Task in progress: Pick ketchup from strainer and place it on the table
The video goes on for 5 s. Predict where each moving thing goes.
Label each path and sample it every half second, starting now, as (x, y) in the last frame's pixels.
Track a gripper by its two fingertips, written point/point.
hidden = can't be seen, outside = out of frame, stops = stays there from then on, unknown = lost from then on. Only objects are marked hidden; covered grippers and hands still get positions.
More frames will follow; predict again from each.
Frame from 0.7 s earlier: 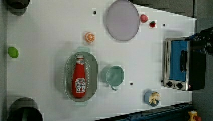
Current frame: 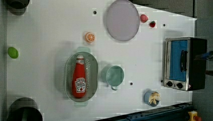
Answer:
red ketchup bottle: (79, 78) (79, 78) (79, 78) (79, 78) (79, 78) (79, 78) (78, 79) (79, 79) (90, 78) (115, 63) (130, 57)
black robot gripper: (195, 57)/(204, 72) (142, 69)/(143, 76) (113, 77)/(112, 81) (93, 83)/(93, 86) (76, 88)/(77, 91) (74, 86)/(76, 88) (72, 84)/(75, 86) (71, 82)/(75, 84) (81, 81)/(84, 84) (106, 64)/(111, 68) (123, 57)/(129, 63)

